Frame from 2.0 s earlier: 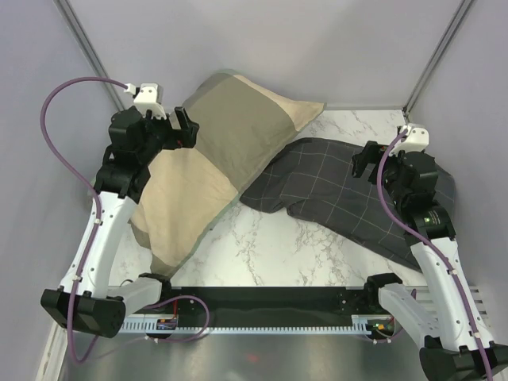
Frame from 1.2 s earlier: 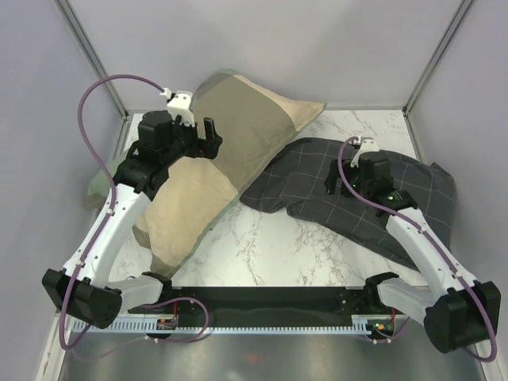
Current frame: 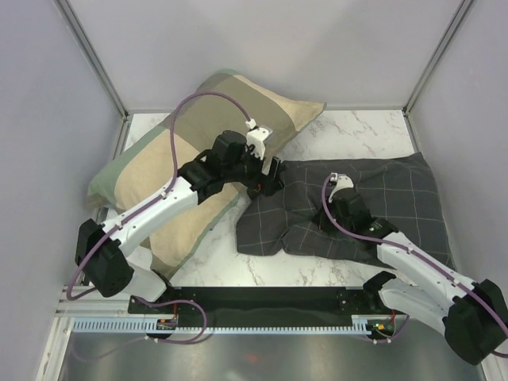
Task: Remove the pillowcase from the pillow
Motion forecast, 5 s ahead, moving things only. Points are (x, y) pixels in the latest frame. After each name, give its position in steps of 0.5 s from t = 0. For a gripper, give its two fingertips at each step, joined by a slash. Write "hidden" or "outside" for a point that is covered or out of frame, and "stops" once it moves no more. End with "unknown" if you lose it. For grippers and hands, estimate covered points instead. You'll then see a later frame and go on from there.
dark grey checked pillowcase: (353, 209) (355, 218) (355, 219) (342, 223) (328, 227) (321, 220) (328, 207) (339, 197) (347, 191) (347, 189) (348, 186)
robot's left gripper: (263, 173)/(284, 186) (282, 207)/(303, 218) (292, 207)/(313, 215) (309, 211)/(309, 211) (277, 212)/(277, 212) (263, 217)/(263, 217) (280, 222)/(280, 222) (315, 214)/(315, 214) (284, 190)/(308, 200) (225, 217)/(251, 220) (227, 219)/(252, 221)
robot's right gripper: (314, 219)/(314, 219) (313, 229)/(313, 229) (313, 230)/(313, 230) (311, 231)/(323, 231) (318, 227)/(336, 228) (318, 231)/(337, 234) (323, 205)/(345, 211) (345, 174)/(366, 183) (331, 164)/(355, 167) (279, 226)/(300, 219) (273, 267)/(292, 258)

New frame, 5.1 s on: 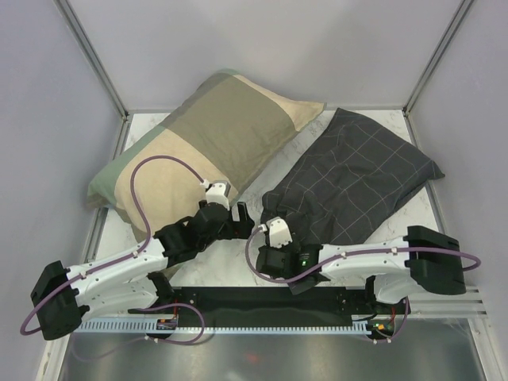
robot's left gripper: (228, 220)/(253, 222) (228, 219)/(253, 223) (235, 215)/(259, 220) (253, 226)/(273, 232) (262, 228)/(282, 236) (287, 228)/(287, 228) (283, 226)/(283, 226) (282, 256)/(282, 256) (289, 264)/(289, 264) (312, 253)/(312, 253) (302, 196)/(302, 196)
robot's right gripper: (272, 265)/(290, 256) (272, 250)/(272, 250) (285, 201)/(285, 201) (307, 203)/(307, 203) (309, 204)/(309, 204) (315, 210)/(315, 210) (323, 221)/(323, 221) (308, 221)/(308, 221) (298, 217)/(298, 217) (324, 205)/(324, 205) (362, 192)/(362, 192)

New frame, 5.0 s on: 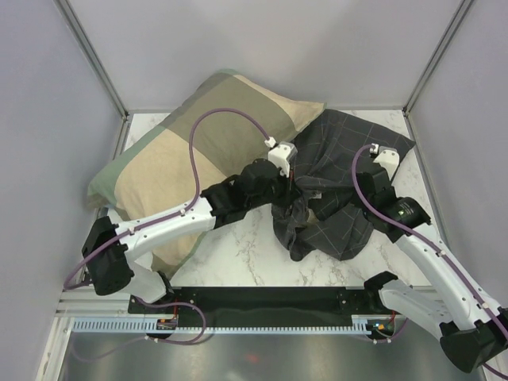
cream inner pillow: (344, 176) (344, 176) (344, 176) (344, 176) (344, 176) (344, 176) (343, 176) (338, 175) (332, 174) stops
robot's left gripper: (301, 192)/(301, 192) (286, 178)/(286, 178) (283, 179)/(283, 179) (276, 174)/(295, 179) (271, 182)/(294, 194) (270, 209)/(292, 221) (277, 198)/(297, 207) (279, 199)/(280, 199) (261, 202)/(262, 202) (272, 221)/(273, 221) (275, 223)/(276, 223)
robot's right gripper: (362, 191)/(362, 191) (364, 189)/(367, 190) (348, 194)/(368, 196) (319, 216)/(340, 217) (325, 217)/(325, 217) (323, 217)/(323, 217) (324, 219)/(324, 219) (328, 221)/(328, 221) (342, 214)/(342, 214) (332, 203)/(350, 205) (292, 217)/(303, 214)

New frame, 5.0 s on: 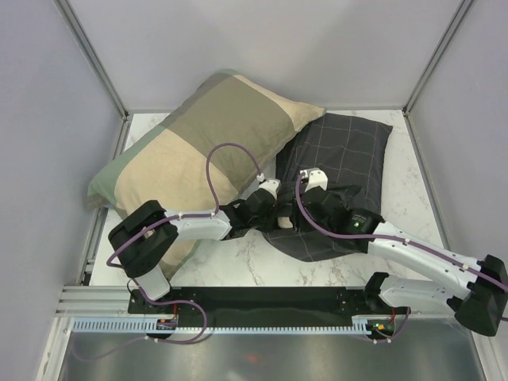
robot's left gripper: (275, 223)/(276, 223) (277, 220)/(277, 220) (277, 220)/(277, 220) (275, 219)/(276, 219) (271, 212)/(272, 212) (288, 197)/(292, 198) (261, 192)/(284, 199) (269, 211)/(292, 219) (274, 205)/(296, 212) (285, 204)/(301, 210) (299, 202)/(299, 202)
robot's right gripper: (291, 217)/(302, 215) (284, 226)/(297, 223) (281, 220)/(300, 217) (294, 220)/(294, 220) (308, 219)/(308, 219) (320, 220)/(320, 220) (308, 204)/(308, 204) (294, 196)/(294, 196) (295, 198)/(295, 198) (295, 199)/(295, 199) (300, 199)/(312, 198)

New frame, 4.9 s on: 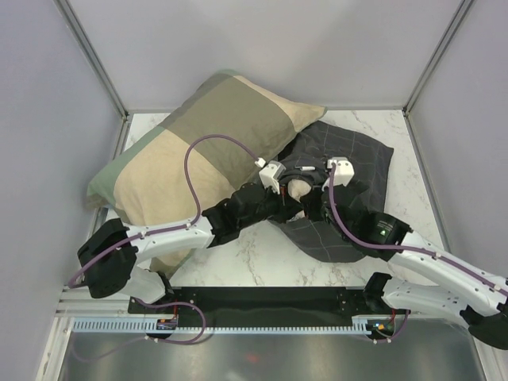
dark grey checked pillowcase: (334, 188) (329, 177) (325, 175) (320, 168) (322, 161) (321, 163) (319, 165) (317, 166) (323, 165) (328, 163) (327, 163)
cream inner pillow: (333, 183) (327, 173) (322, 171) (313, 165) stops
robot's left gripper: (302, 205)/(302, 205) (287, 190)/(287, 190) (282, 185)/(282, 185) (258, 162)/(258, 162) (264, 150)/(264, 150) (267, 152)/(267, 152) (265, 155)/(265, 155) (264, 161)/(264, 161) (269, 161)/(269, 161) (272, 150)/(272, 150) (266, 149)/(267, 149)
robot's right gripper: (301, 198)/(305, 198) (311, 206)/(334, 205) (323, 218)/(324, 218) (319, 217)/(319, 217) (302, 227)/(302, 227) (281, 211)/(300, 206) (277, 211)/(293, 205) (289, 202)/(289, 202) (296, 210)/(296, 210) (307, 233)/(307, 233) (314, 237)/(314, 237)

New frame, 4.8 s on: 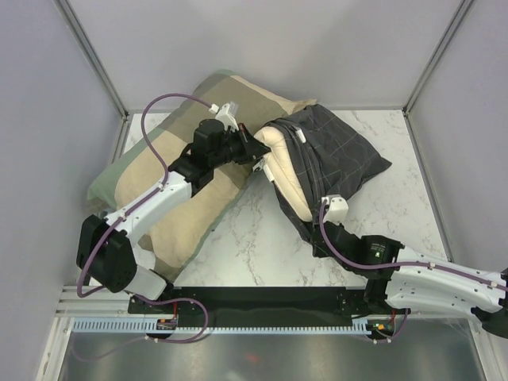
dark grey checked pillowcase: (329, 164) (325, 161) (317, 160) (313, 164) (315, 171) (319, 172) (324, 175) (325, 174) (317, 163) (321, 162) (321, 161)
cream inner pillow: (317, 163) (311, 164) (303, 169) (296, 176) (292, 181) (293, 189) (294, 196) (291, 188) (279, 173) (277, 173) (275, 176)
robot's left gripper: (268, 148)/(268, 148) (263, 158)/(263, 158) (255, 165)/(255, 165) (250, 168)/(250, 168) (251, 174)/(252, 174) (255, 181)/(255, 181) (257, 186)/(257, 186) (256, 170)/(256, 170) (237, 153)/(238, 153) (231, 149)/(241, 150) (239, 153)/(257, 158)
robot's right gripper: (311, 239)/(311, 239) (317, 232)/(317, 232) (336, 210)/(336, 210) (326, 168)/(352, 168) (276, 163)/(296, 155) (302, 156)/(302, 156) (345, 166)/(345, 166) (333, 171)/(355, 172) (299, 207)/(317, 204) (296, 206)/(296, 206) (288, 201)/(288, 201)

